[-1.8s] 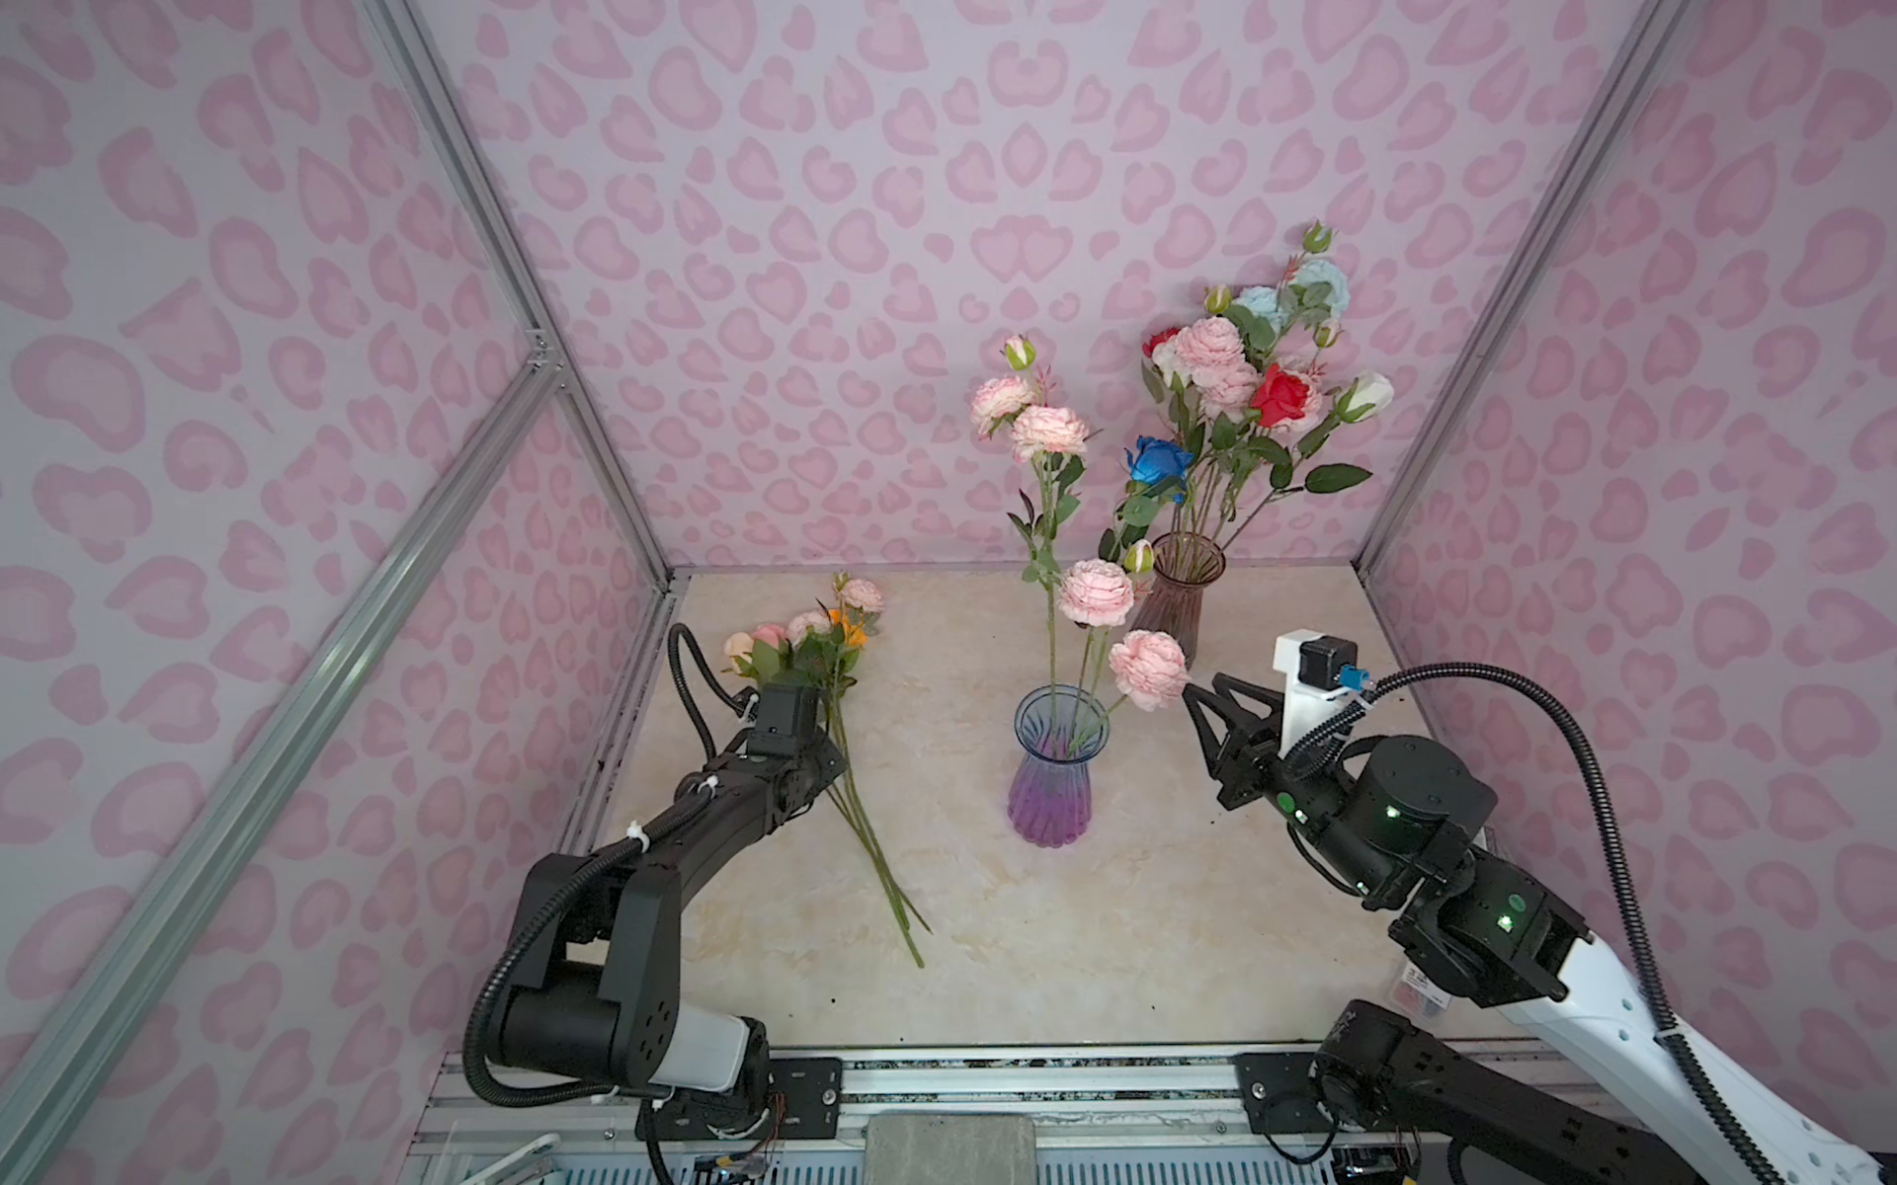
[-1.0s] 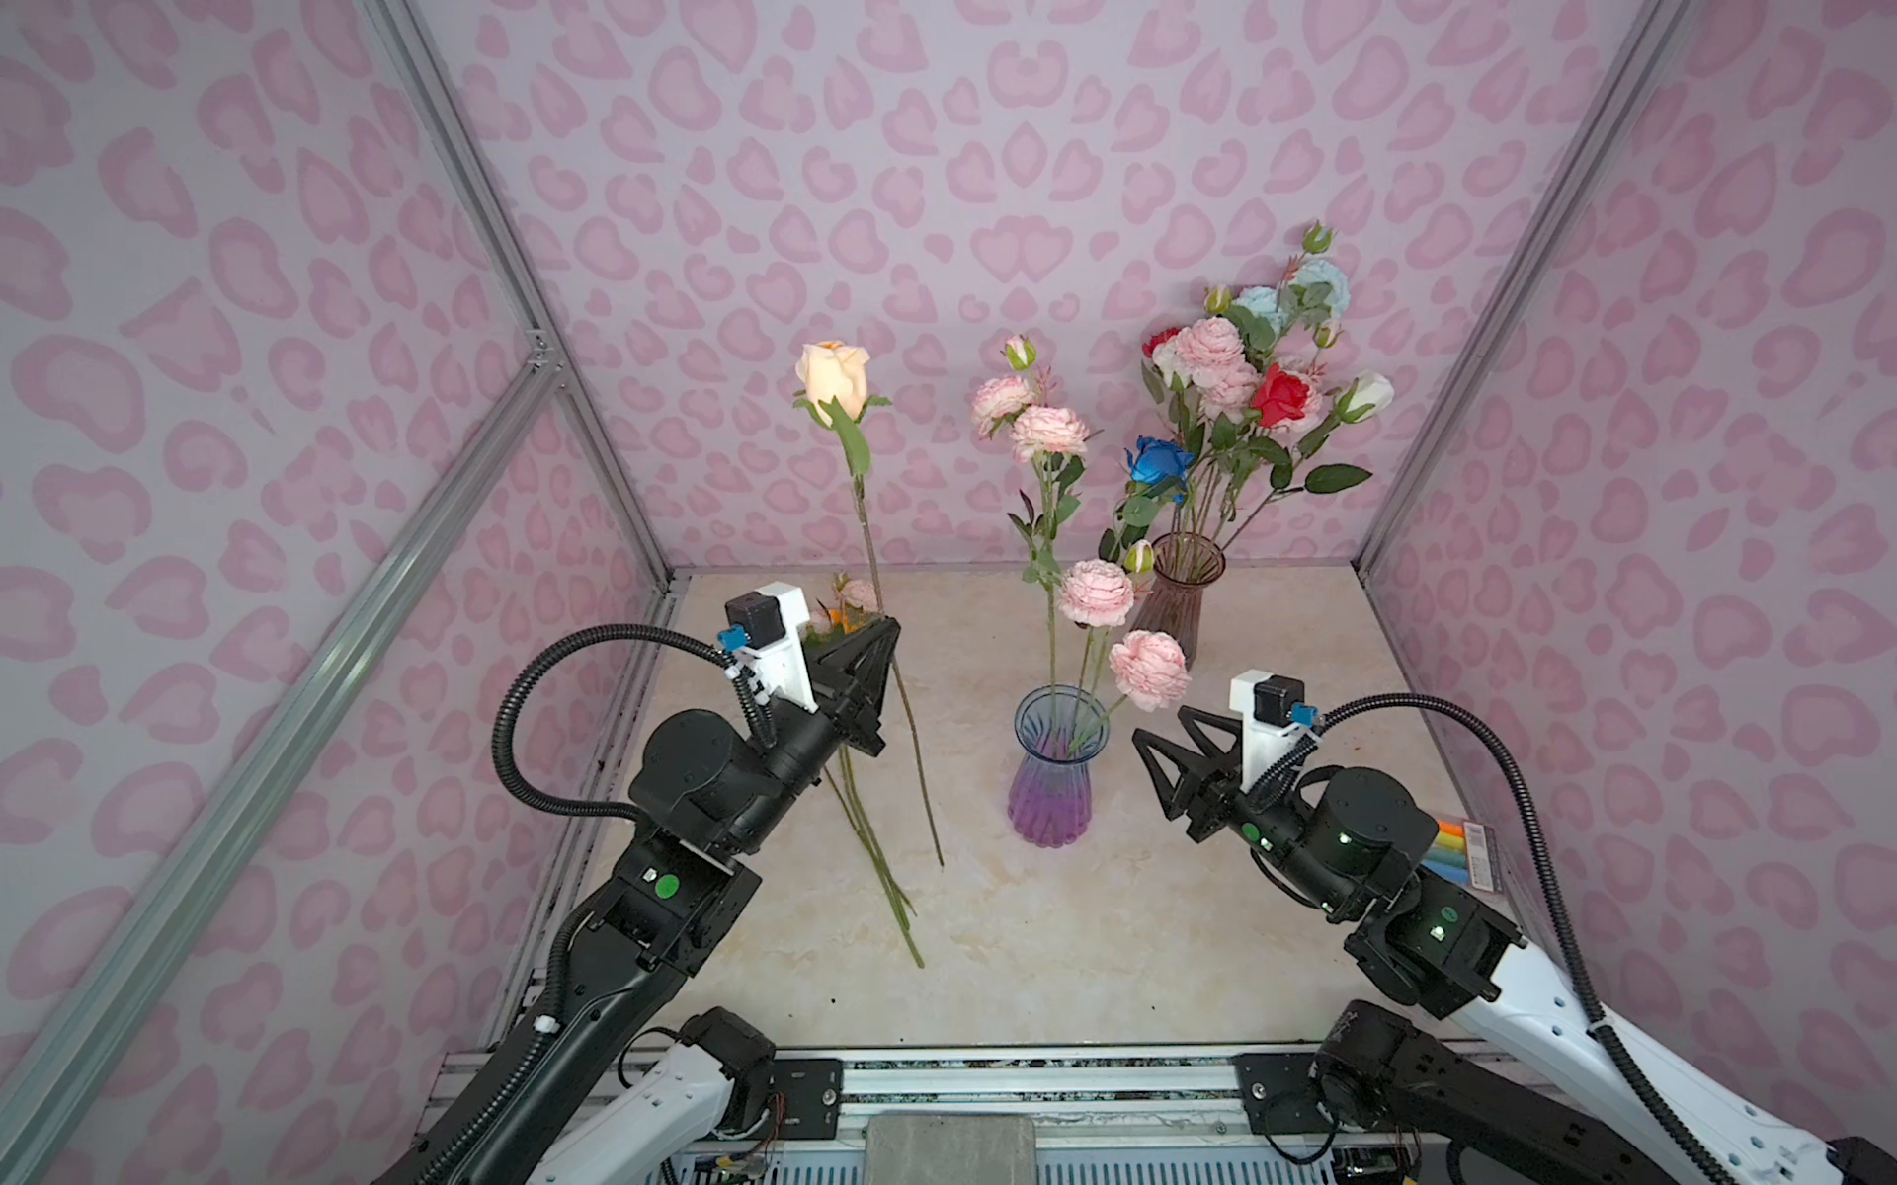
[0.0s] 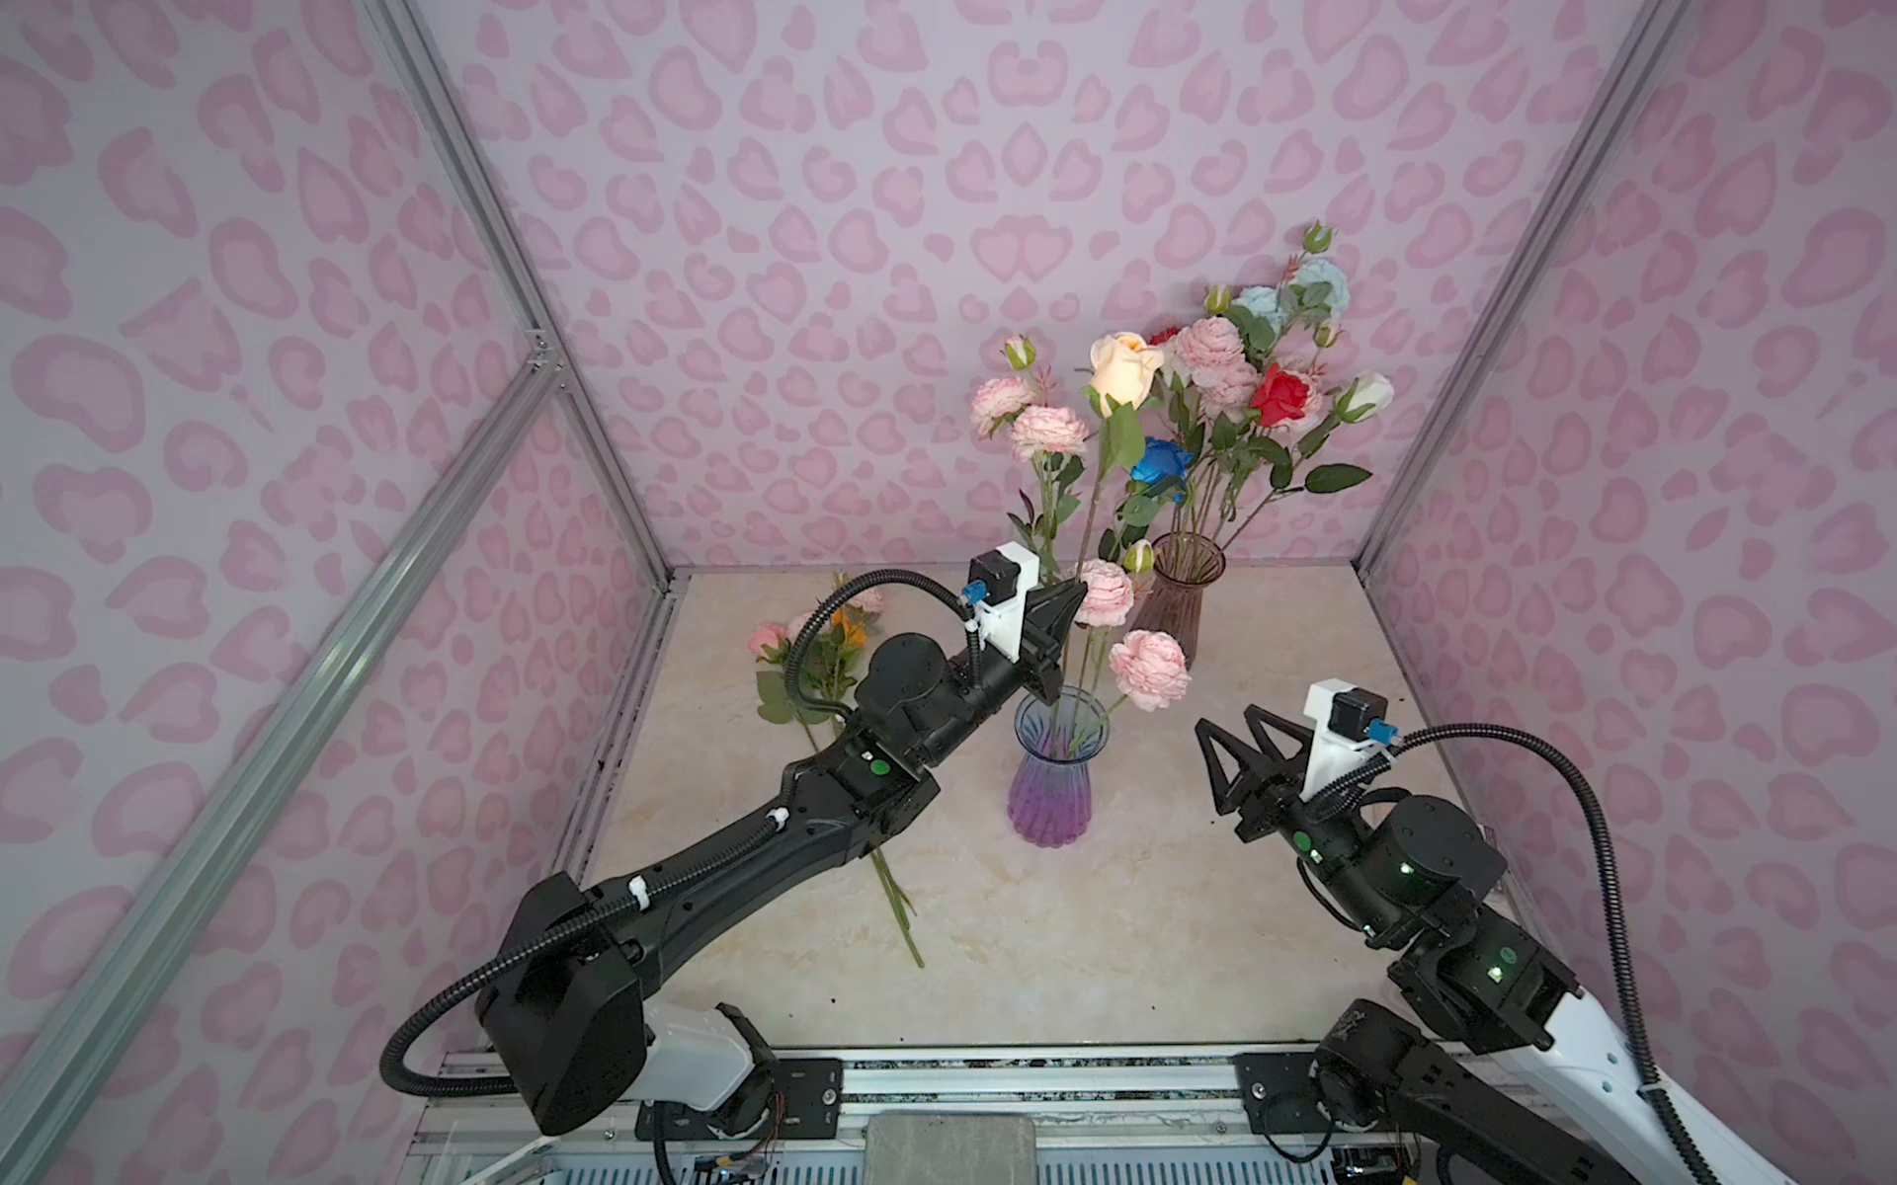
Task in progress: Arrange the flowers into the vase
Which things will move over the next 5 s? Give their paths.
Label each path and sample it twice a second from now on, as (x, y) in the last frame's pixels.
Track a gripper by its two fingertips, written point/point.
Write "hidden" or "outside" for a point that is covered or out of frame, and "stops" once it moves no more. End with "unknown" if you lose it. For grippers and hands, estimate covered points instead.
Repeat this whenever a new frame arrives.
cream rose: (1091, 536) (1089, 594) (1088, 640) stops
pink peony stem with bud: (851, 732) (851, 732) (850, 731) (849, 730) (848, 729) (848, 729) (851, 729) (856, 729) (862, 726) (869, 713) (874, 651)
robot's left gripper: (1081, 583)/(1086, 587) (1004, 640)/(1031, 653) (821, 712)/(868, 700) (831, 733)/(850, 727) (838, 740)/(850, 737) (829, 744)/(842, 742) (826, 748)/(833, 746) (823, 751)/(838, 747) (843, 742)/(855, 739) (862, 744)/(866, 743) (859, 686)/(863, 685)

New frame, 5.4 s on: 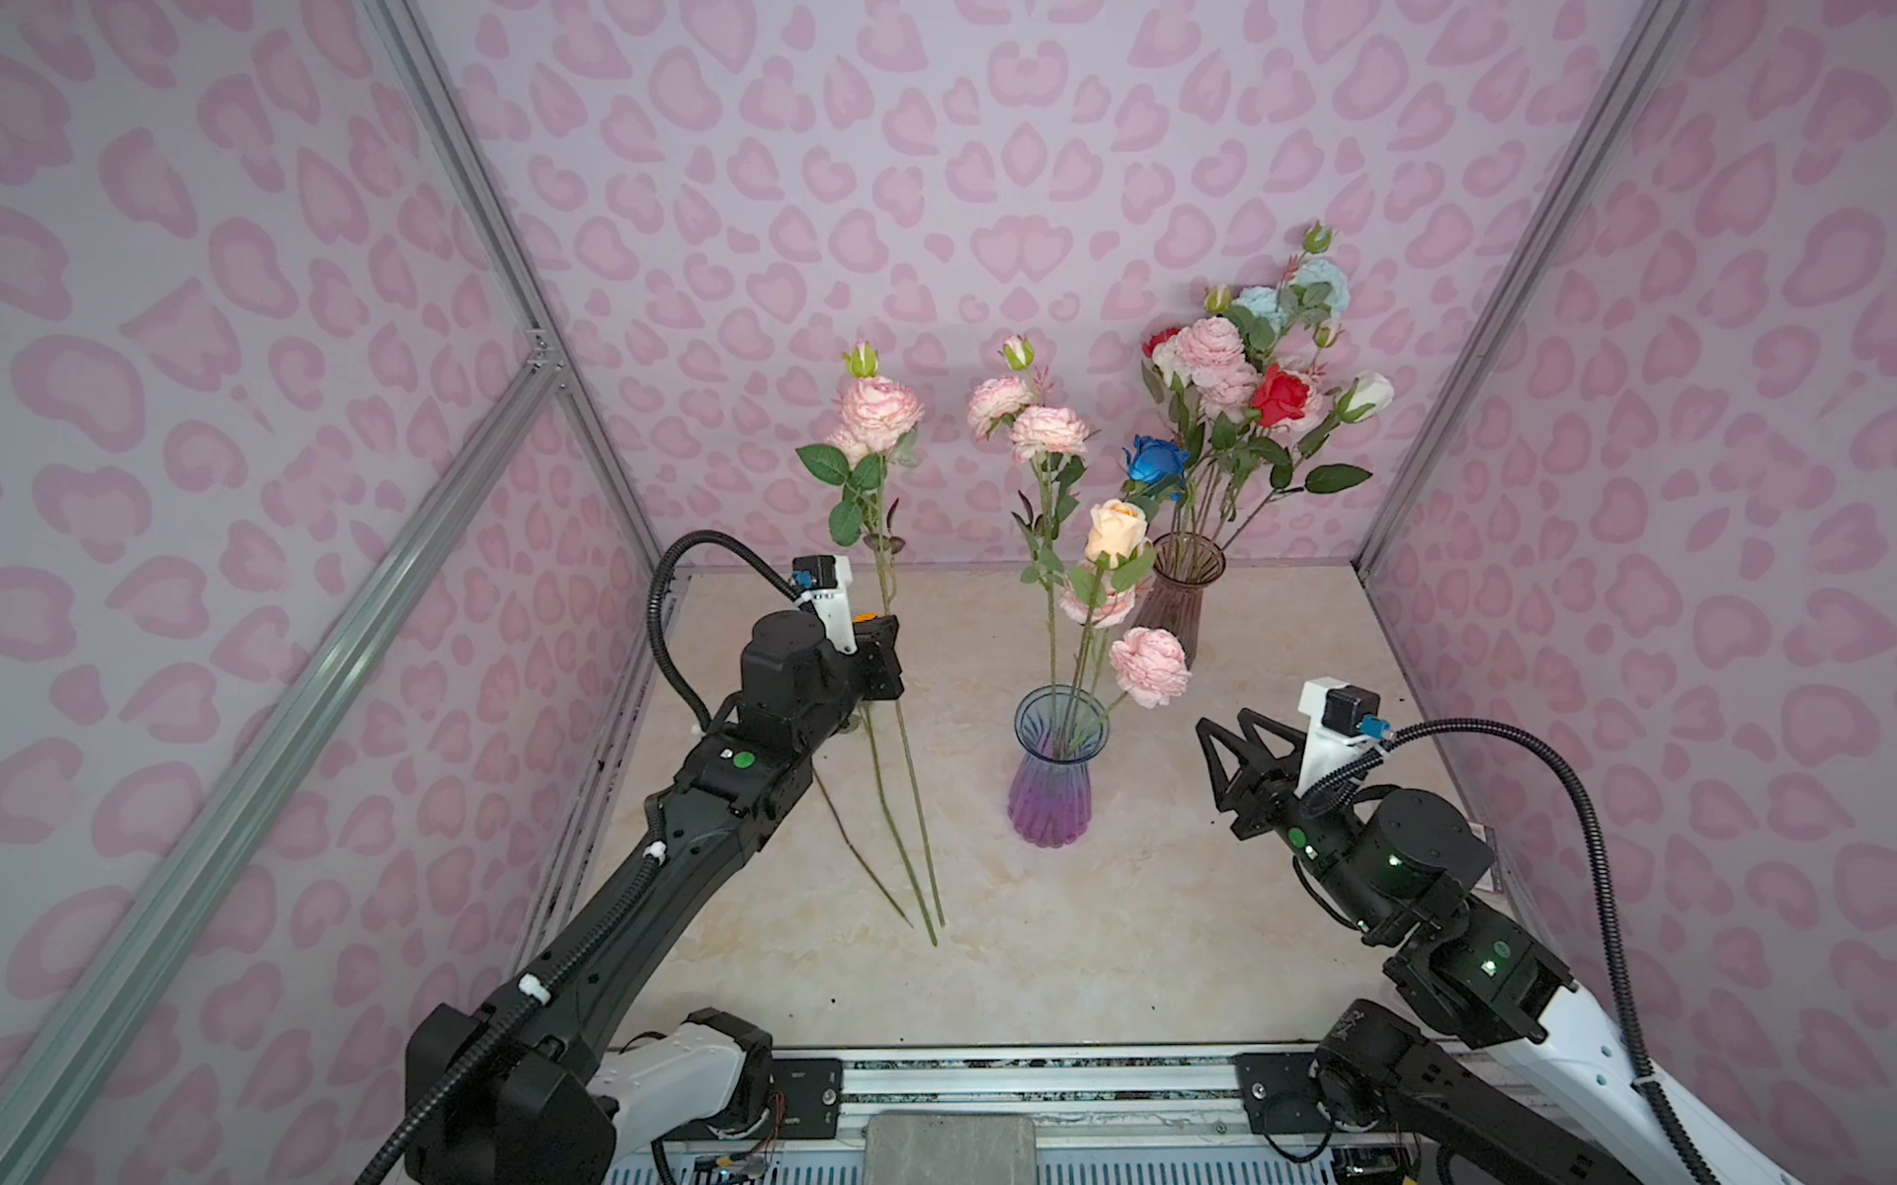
pink peony stem with bud: (883, 578) (907, 450) (956, 375) (999, 428) (1038, 539) (1050, 601) (1007, 609) (961, 585) (1052, 557) stops
robot's left gripper: (890, 621)/(894, 621) (933, 529)/(938, 531) (975, 414)/(980, 417) (1036, 518)/(1040, 520) (1054, 598)/(1058, 601) (1033, 633)/(1052, 642) (993, 643)/(1025, 658) (971, 660)/(1004, 674) (947, 680)/(978, 691) (862, 711)/(902, 706) (859, 733)/(886, 726)

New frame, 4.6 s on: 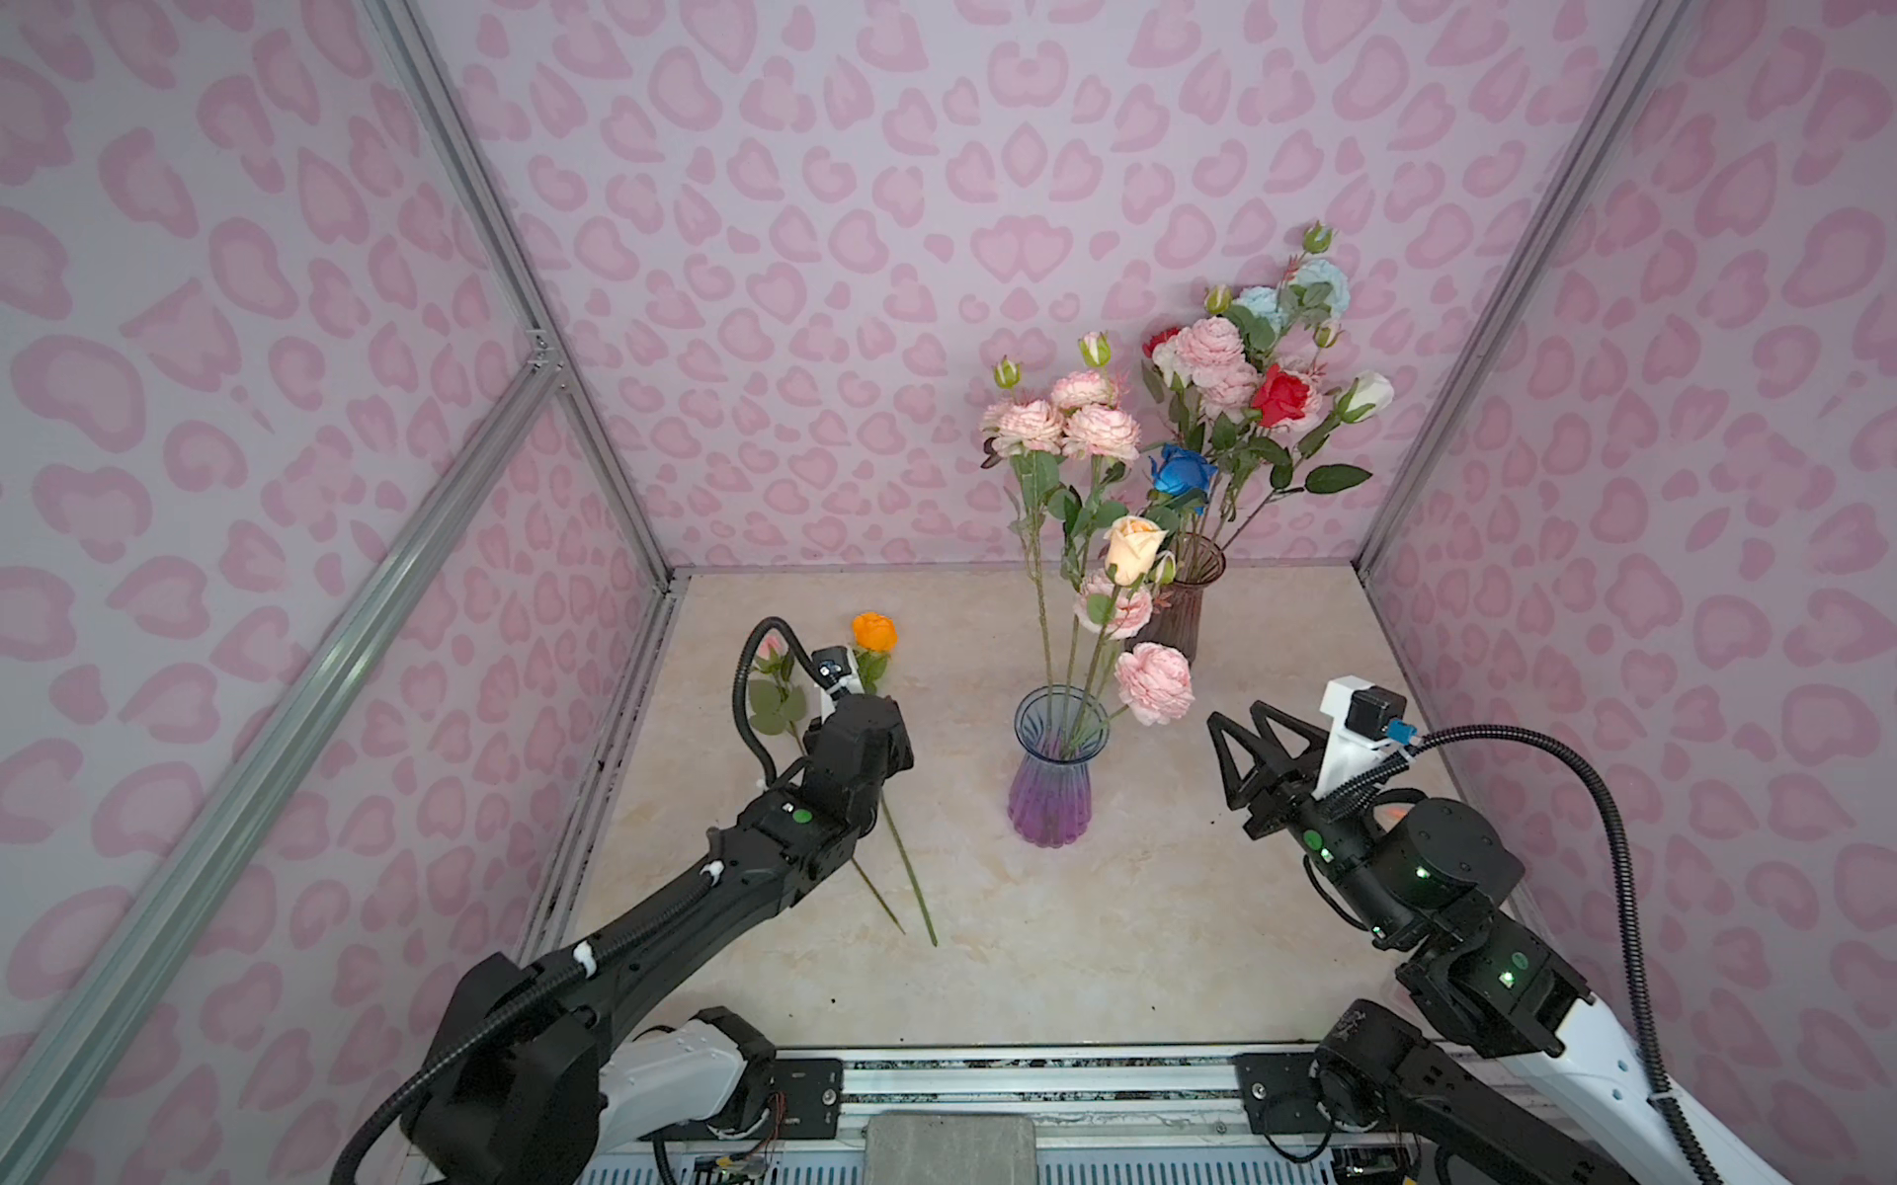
orange rose: (880, 767) (880, 767) (877, 767) (887, 644) (954, 528) (1005, 502) (1034, 533) (1032, 494) (1011, 517) (1008, 584) (992, 627)
robot's left gripper: (849, 709)/(889, 701) (859, 741)/(883, 735) (870, 751)/(873, 750) (877, 642)/(879, 641) (933, 552)/(936, 554) (1036, 590)/(1038, 593) (1020, 608)/(1033, 622) (831, 691)/(876, 713) (786, 740)/(830, 750) (789, 742)/(833, 750) (803, 740)/(847, 747)
robot's right gripper: (1211, 716)/(1248, 706) (1217, 718)/(1255, 708) (1213, 719)/(1251, 710) (1197, 707)/(1232, 694) (1158, 702)/(1190, 682) (1032, 681)/(1069, 640) (1009, 645)/(1010, 644) (1015, 580)/(1016, 579) (995, 566)/(997, 565) (1006, 609)/(1022, 602) (1009, 629)/(1036, 617)

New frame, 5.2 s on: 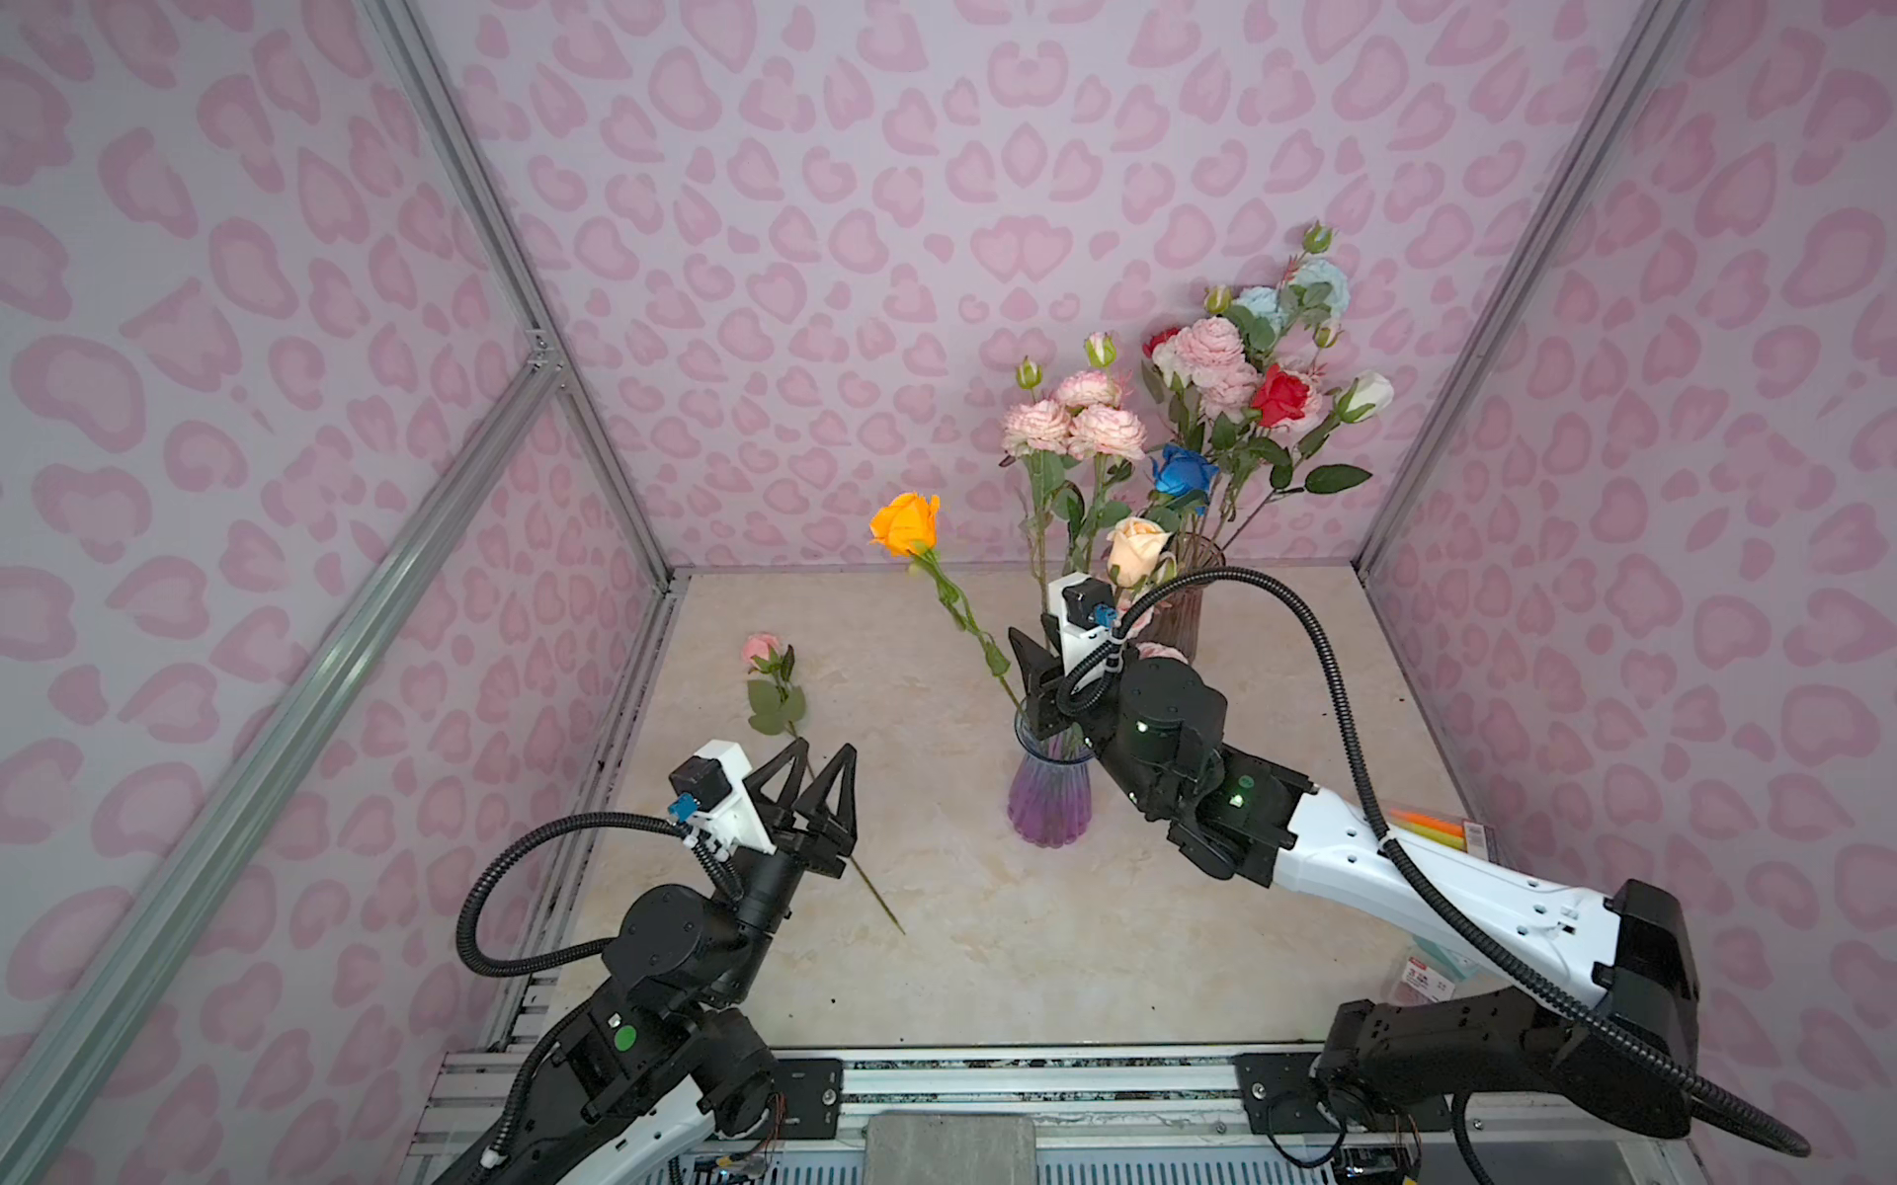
pink rose: (812, 764) (812, 764) (812, 764) (812, 764) (812, 764) (812, 764) (810, 760) (746, 636) (839, 534) (976, 487) (1028, 460)
robot's left gripper: (808, 740)/(853, 748) (786, 742)/(849, 731) (761, 751)/(814, 717) (805, 795)/(836, 774) (823, 808)/(835, 800) (819, 800)/(839, 788) (831, 813)/(833, 812) (795, 718)/(798, 716) (846, 649)/(848, 650) (974, 670)/(977, 672) (932, 662)/(972, 691)
robot's right gripper: (1012, 632)/(1041, 620) (1023, 626)/(1053, 613) (1103, 631)/(1138, 612) (1268, 585)/(1306, 579) (1270, 567)/(1304, 564) (1274, 594)/(1306, 592) (1272, 602)/(1304, 600) (1233, 604)/(1264, 600) (1096, 609)/(1129, 581) (959, 601)/(985, 566) (975, 575)/(976, 573)

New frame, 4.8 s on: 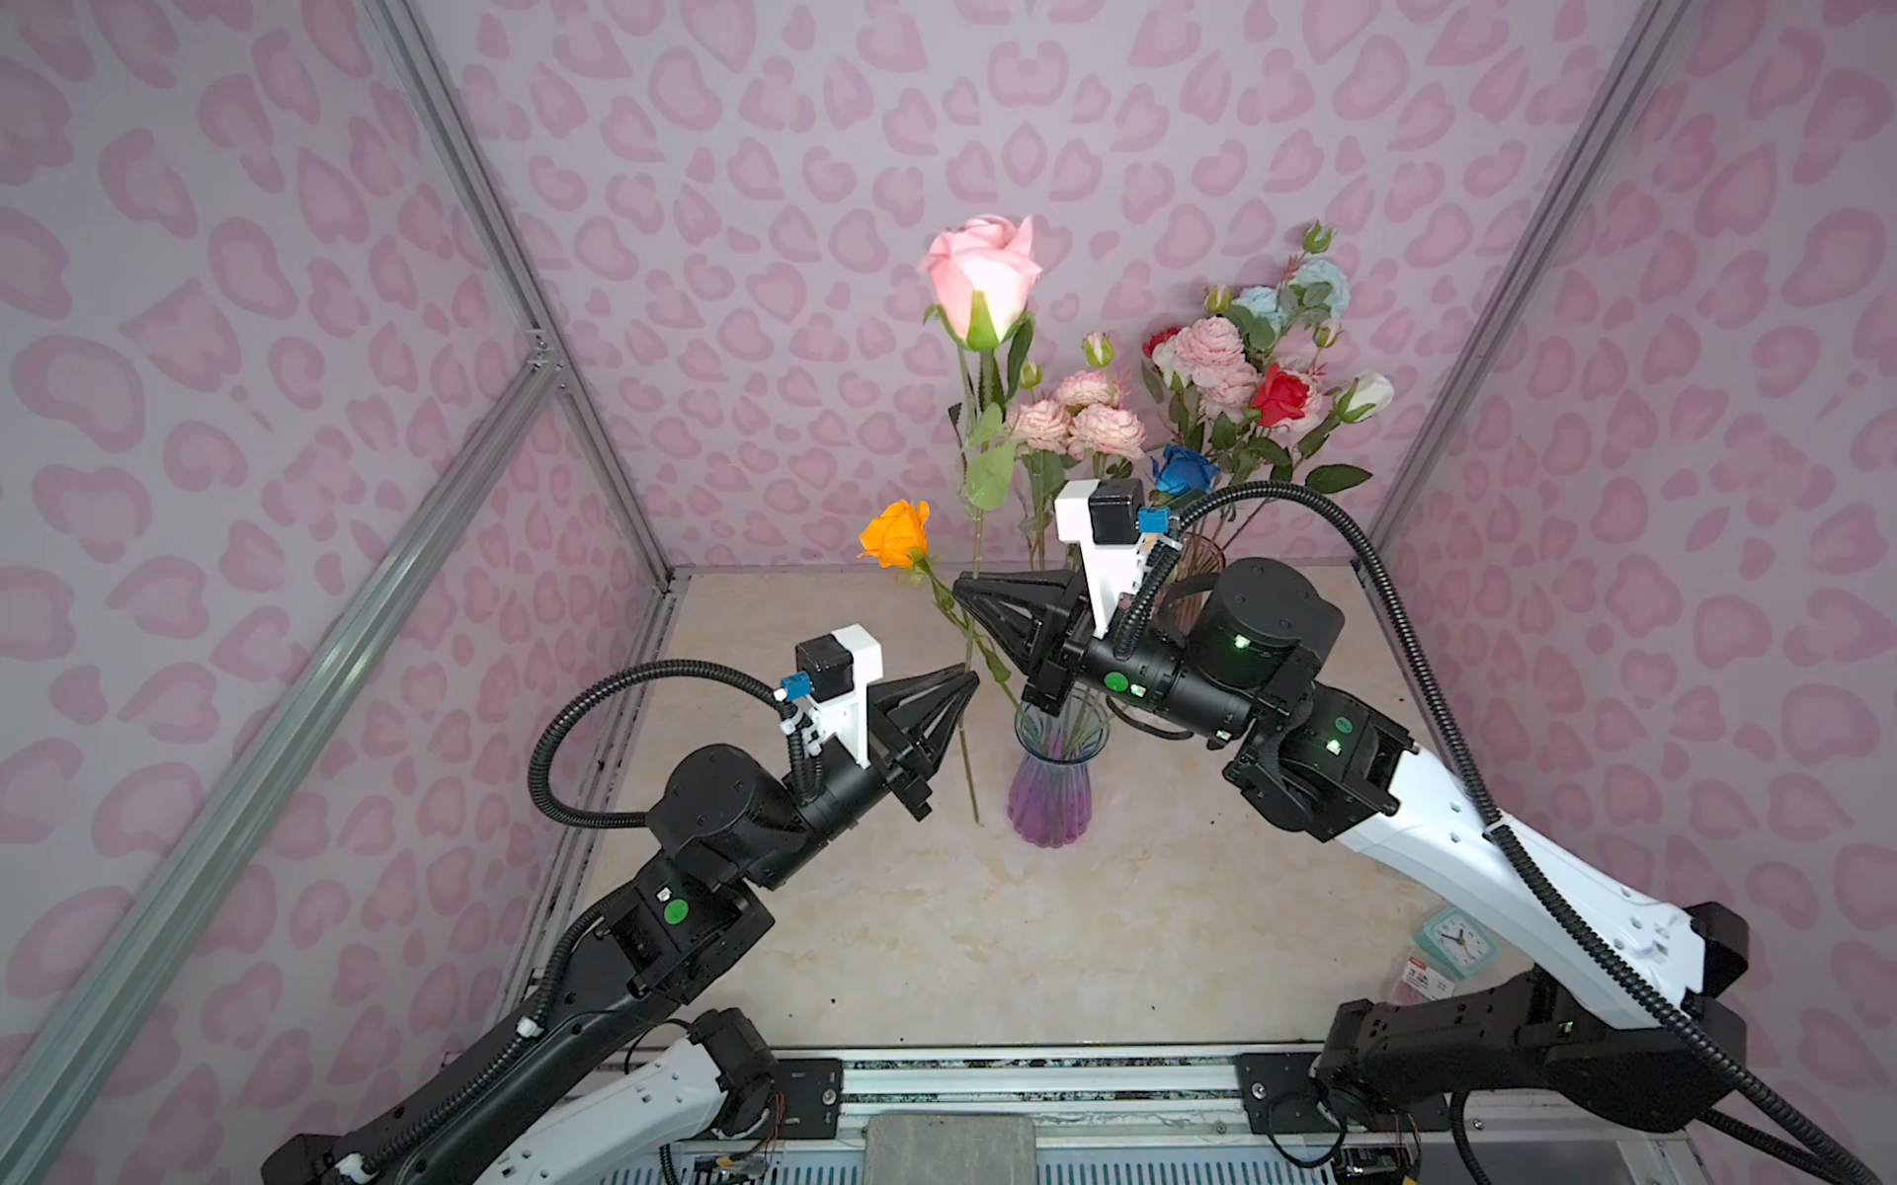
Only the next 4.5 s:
pink rose: (978, 483) (1103, 427) (1034, 510) (1042, 625) stops
robot's left gripper: (966, 669)/(975, 677) (848, 705)/(896, 723) (801, 720)/(852, 726) (806, 724)/(856, 729) (817, 726)/(867, 730) (780, 699)/(860, 702) (776, 703)/(871, 699) (743, 740)/(824, 733) (706, 759)/(781, 744) (725, 733)/(797, 723)
robot's right gripper: (959, 584)/(961, 582) (1059, 535)/(1060, 534) (1029, 552)/(1031, 551) (1037, 596)/(1050, 591) (1046, 616)/(1072, 605) (1131, 605)/(1178, 586) (1270, 651)/(1384, 652) (1249, 710)/(1340, 703) (1223, 727)/(1302, 716) (1238, 725)/(1314, 725)

